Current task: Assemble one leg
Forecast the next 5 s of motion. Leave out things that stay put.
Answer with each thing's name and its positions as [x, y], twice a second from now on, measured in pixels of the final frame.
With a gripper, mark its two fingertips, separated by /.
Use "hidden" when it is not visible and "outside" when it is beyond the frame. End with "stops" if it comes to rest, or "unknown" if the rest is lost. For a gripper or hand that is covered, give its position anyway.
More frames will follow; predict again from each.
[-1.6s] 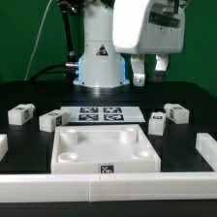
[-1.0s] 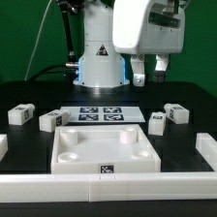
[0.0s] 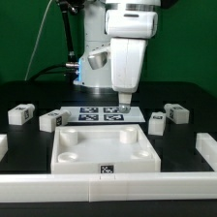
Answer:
white square tabletop: [103, 150] [103, 150] [103, 150] [103, 150] [102, 150] [102, 151] [114, 152] [147, 155] [162, 156] stops
gripper: [127, 109]/[130, 100] [121, 112]/[121, 102] [113, 123]/[110, 112] [105, 141]/[103, 128] [104, 139]/[103, 131] [104, 135]/[104, 134] [111, 135]/[111, 134] [144, 139]/[144, 137] [159, 140]/[159, 139] [160, 142]/[157, 136] [162, 146]/[155, 133]

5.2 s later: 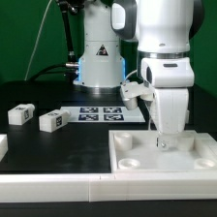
gripper: [162, 147]/[155, 133] [165, 127]/[160, 116] [170, 104]/[167, 96] [161, 103]/[176, 97] [163, 103]/[190, 99] [165, 102]/[196, 100] [167, 97]/[196, 95] [165, 97]/[193, 96] [169, 102]/[196, 99] [166, 108]/[193, 106] [164, 111]/[190, 109]

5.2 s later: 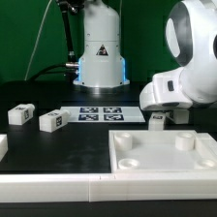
white table leg with tags: [177, 114] [178, 113] [177, 107] [177, 90] [179, 89] [178, 86] [178, 84] [179, 83] [189, 92] [191, 94] [185, 100]
gripper: [164, 111]/[190, 109] [171, 110]/[183, 109] [170, 100]/[182, 99] [169, 86]/[182, 86] [171, 86]/[184, 85] [172, 85]/[185, 83] [168, 82]/[183, 80] [168, 82]/[183, 81] [176, 90]/[192, 88] [178, 94]/[195, 92] [171, 98]/[188, 96]

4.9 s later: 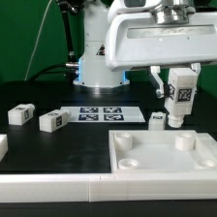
white square tabletop: [162, 156] [162, 156] [162, 156] [160, 155] [157, 155] stops
white table leg with tags: [180, 95] [203, 117] [211, 128] [212, 140] [207, 138] stops
gripper: [168, 96]/[185, 94] [187, 116]/[206, 114] [196, 127]/[214, 124] [196, 139]/[214, 136] [193, 138]/[210, 136] [183, 139]/outside [179, 130]/outside [177, 120]/outside [187, 126]/outside [192, 127]/outside [199, 125]/outside

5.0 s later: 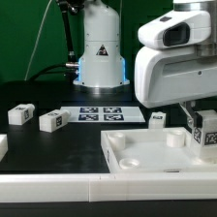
white square tabletop: [157, 154] [161, 153] [163, 156] stops
white table leg with tags: [206, 138] [208, 138] [208, 140] [209, 141] stops
gripper: [199, 125]/outside [195, 124]/[215, 125] [198, 124]/[215, 127] [201, 122]/outside [192, 122]/outside [187, 129]/outside [185, 133]/outside [194, 132]/outside [197, 130]/outside [200, 129]/outside [208, 128]/outside

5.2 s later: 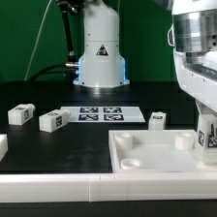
gripper: [209, 128]/outside [206, 127]/outside [193, 126]/outside [188, 129]/outside [187, 131]/outside [196, 130]/[215, 129] [199, 129]/outside [205, 128]/outside [213, 128]/outside [213, 125]/outside [197, 126]/outside

